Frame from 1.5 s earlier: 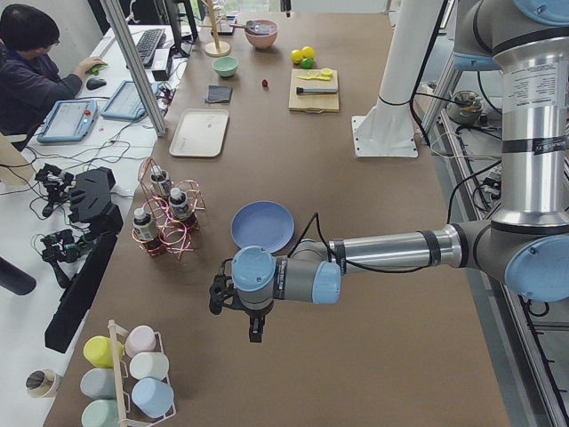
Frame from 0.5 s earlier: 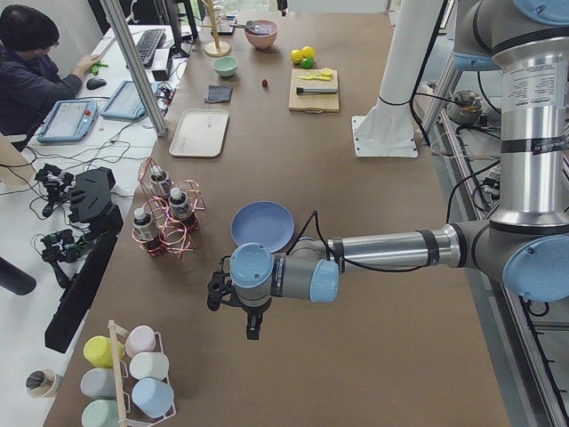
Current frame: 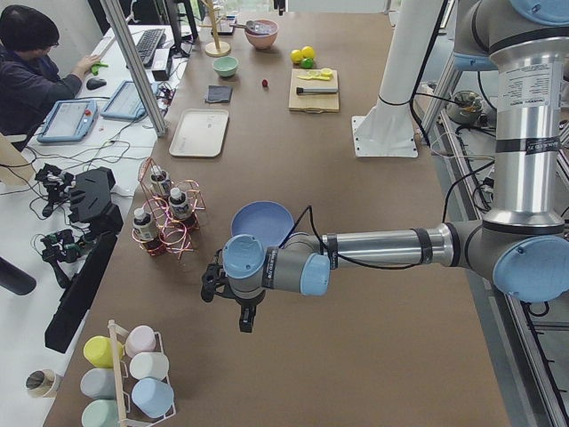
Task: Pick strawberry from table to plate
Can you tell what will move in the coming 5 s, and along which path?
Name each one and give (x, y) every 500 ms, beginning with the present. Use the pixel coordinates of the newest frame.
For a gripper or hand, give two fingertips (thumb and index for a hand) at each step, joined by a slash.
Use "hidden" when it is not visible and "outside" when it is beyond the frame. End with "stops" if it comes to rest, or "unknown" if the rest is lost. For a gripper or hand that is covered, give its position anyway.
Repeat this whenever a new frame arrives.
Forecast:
blue plate: (262, 227) (262, 227) (262, 227) (262, 227) (262, 227) (262, 227) (262, 227) (262, 223) (261, 217) (262, 189) (263, 154)
robot's left gripper: (249, 324)/(255, 292) (242, 315)/(249, 283) (236, 298)/(247, 267) (229, 281)/(239, 252) (241, 276)/(247, 250) (249, 269)/(253, 246) (252, 266)/(255, 245) (255, 263)/(258, 246) (255, 249)/(255, 247) (249, 210)/(249, 209) (255, 171)/(255, 170)
robot's right gripper: (282, 16)/(277, 10) (280, 15)/(275, 9) (277, 15)/(272, 9) (269, 24)/(266, 18) (264, 40)/(263, 33) (264, 48)/(264, 40) stops

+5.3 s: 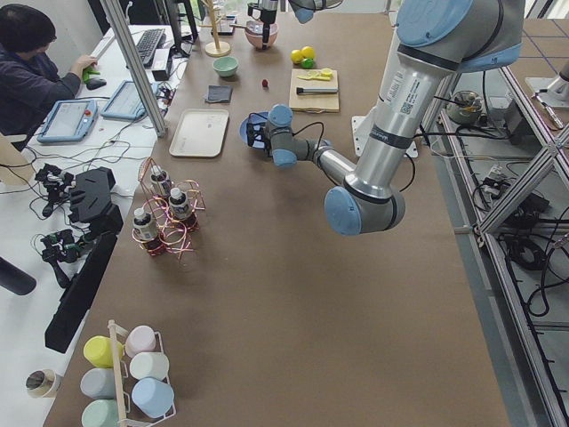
robot's left gripper: (266, 152)/(266, 151) (270, 149)/(270, 147) (264, 155)/(263, 144) (245, 177)/(247, 155) (224, 223)/(233, 197) (218, 253)/(230, 225) (217, 256)/(229, 228) (215, 269)/(226, 240) (210, 288)/(221, 256) (210, 294)/(221, 262) (214, 301)/(224, 268)
robot's right gripper: (265, 49)/(265, 42) (265, 51)/(266, 44) (267, 54)/(267, 47) (268, 67)/(269, 59) (269, 79)/(270, 70) (264, 87)/(265, 78) (265, 87)/(265, 80) (264, 86)/(264, 83) (260, 93)/(260, 89) (261, 108)/(263, 104) (264, 119)/(266, 116)

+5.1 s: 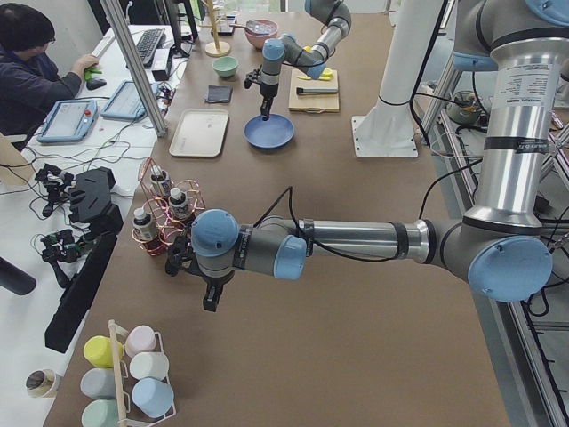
human hand: (91, 65)/(99, 61) (91, 65)/(99, 61) (91, 65)/(99, 62) (91, 66)/(99, 62) (92, 66)/(100, 63) (92, 66)/(100, 63) (92, 66)/(100, 63) (92, 66)/(100, 63) (65, 51)/(69, 44) (35, 34)/(35, 22) (24, 37)/(21, 24)
robot's left gripper: (214, 302)/(224, 269) (216, 303)/(226, 270) (216, 303)/(226, 270) (216, 303)/(225, 270) (216, 303)/(225, 270) (216, 302)/(225, 269) (220, 302)/(229, 269) (224, 303)/(233, 270) (224, 304)/(233, 271) stops
robot's right gripper: (265, 121)/(267, 117) (270, 128)/(271, 124) (268, 133)/(270, 129) (269, 134)/(270, 130) (268, 135)/(271, 128) (260, 127)/(265, 117) (246, 91)/(251, 82) (251, 51)/(252, 41) (265, 23)/(263, 15) (281, 8)/(278, 1) (289, 7)/outside

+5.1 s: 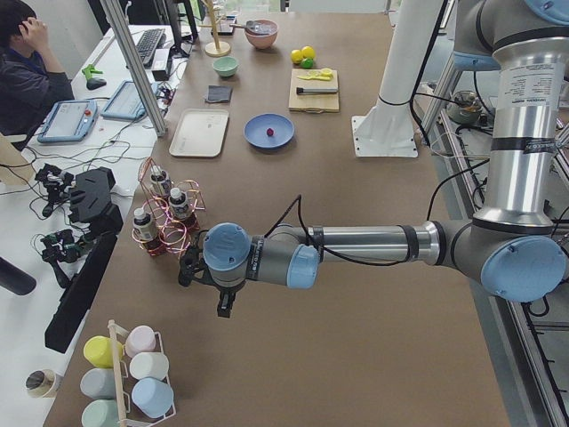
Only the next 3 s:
human hand: (23, 37)/(20, 25) (23, 38)/(20, 26) (23, 39)/(20, 28) (23, 40)/(20, 28) (21, 41)/(18, 29) (14, 44)/(10, 34) (8, 45)/(4, 37)
robot's left gripper: (227, 307)/(235, 274) (232, 317)/(239, 284) (237, 332)/(243, 298) (239, 334)/(244, 300) stops

